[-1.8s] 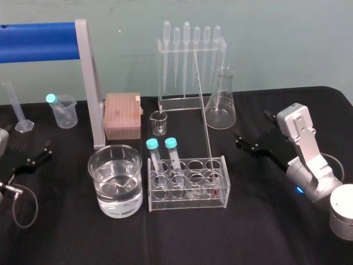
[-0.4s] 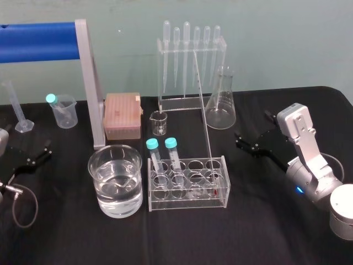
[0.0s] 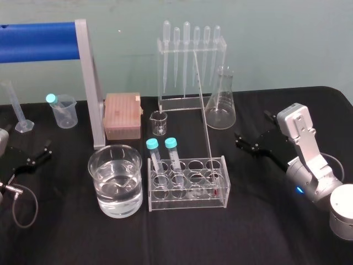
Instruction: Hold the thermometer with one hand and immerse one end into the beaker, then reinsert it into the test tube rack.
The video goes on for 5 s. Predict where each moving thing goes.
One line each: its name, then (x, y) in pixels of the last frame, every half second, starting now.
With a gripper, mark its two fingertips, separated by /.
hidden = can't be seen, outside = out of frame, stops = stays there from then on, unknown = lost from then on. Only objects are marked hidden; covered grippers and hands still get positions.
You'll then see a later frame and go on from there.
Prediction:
robot's right gripper: (236, 130)/(264, 113) (242, 113)/(272, 99) (230, 75)/(258, 65) (202, 80)/(227, 72) (192, 79)/(217, 76) (184, 82)/(209, 79) (180, 82)/(205, 79) (178, 82)/(202, 79) (178, 82)/(202, 79) (183, 81)/(197, 79) (190, 81)/(194, 81)

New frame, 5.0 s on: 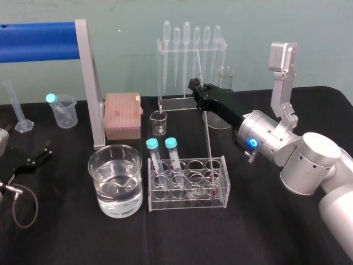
glass thermometer with red bulb: (206, 122) (207, 109) (207, 96) (207, 69) (177, 45) (135, 54) (116, 71) (102, 88) (98, 104) (98, 113) (99, 115)
robot's right gripper: (190, 81)/(194, 81) (191, 81)/(193, 81) (192, 69)/(194, 68) (196, 25)/(198, 24) outside outside (77, 25)/(79, 24) (74, 48)/(75, 46) (71, 72)/(73, 70) (72, 82)/(73, 80) (72, 84)/(74, 82)

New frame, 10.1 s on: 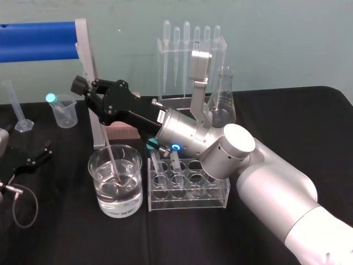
glass thermometer with red bulb: (99, 116) (99, 116) (97, 115) (87, 91) (109, 59) (168, 52) (204, 73) (222, 90) (216, 101) (210, 113) (210, 119)
robot's right gripper: (72, 83)/(74, 81) (72, 83)/(74, 81) (72, 83)/(73, 81) (59, 58)/(60, 56) (80, 10)/(82, 7) (162, 3)/(164, 0) (211, 35)/(213, 33) (206, 54)/(208, 52) (199, 64)/(200, 62) (194, 79)/(195, 77) (195, 84)/(197, 83)

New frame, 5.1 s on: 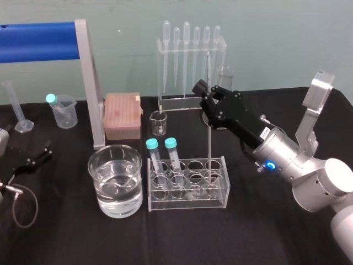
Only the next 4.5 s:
glass thermometer with red bulb: (210, 120) (208, 123) (206, 124) (194, 126) (195, 126) stops
robot's right gripper: (195, 85)/(197, 83) (193, 87)/(194, 86) (193, 88)/(194, 86) (189, 89)/(195, 84) (183, 91)/(198, 80) (181, 94)/(201, 78) (223, 83)/(251, 72) (257, 116)/(288, 110) (259, 134)/(289, 132) (259, 134)/(289, 131)

